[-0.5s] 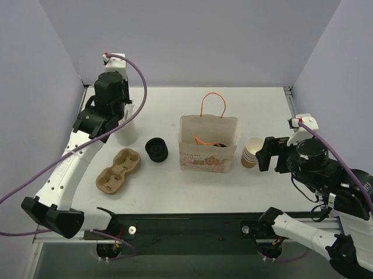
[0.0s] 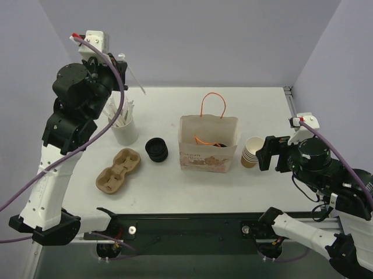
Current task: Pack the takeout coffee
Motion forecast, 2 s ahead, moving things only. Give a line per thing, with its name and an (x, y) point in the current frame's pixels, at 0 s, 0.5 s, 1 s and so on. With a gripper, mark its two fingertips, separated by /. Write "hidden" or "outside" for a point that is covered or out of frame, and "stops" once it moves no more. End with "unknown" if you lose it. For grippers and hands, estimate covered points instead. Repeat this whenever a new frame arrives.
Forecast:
white wrapped straw: (133, 74) (189, 110) hidden hidden (214, 144)
robot's left gripper: (125, 63)/(125, 63) (180, 94)/(180, 94) (182, 115)/(191, 119) (159, 119)/(179, 129) (156, 128)/(175, 139)
robot's right gripper: (257, 153)/(280, 149) (257, 152)/(281, 149) (256, 154)/(280, 152) (248, 152)/(274, 152) (246, 151)/(271, 154)

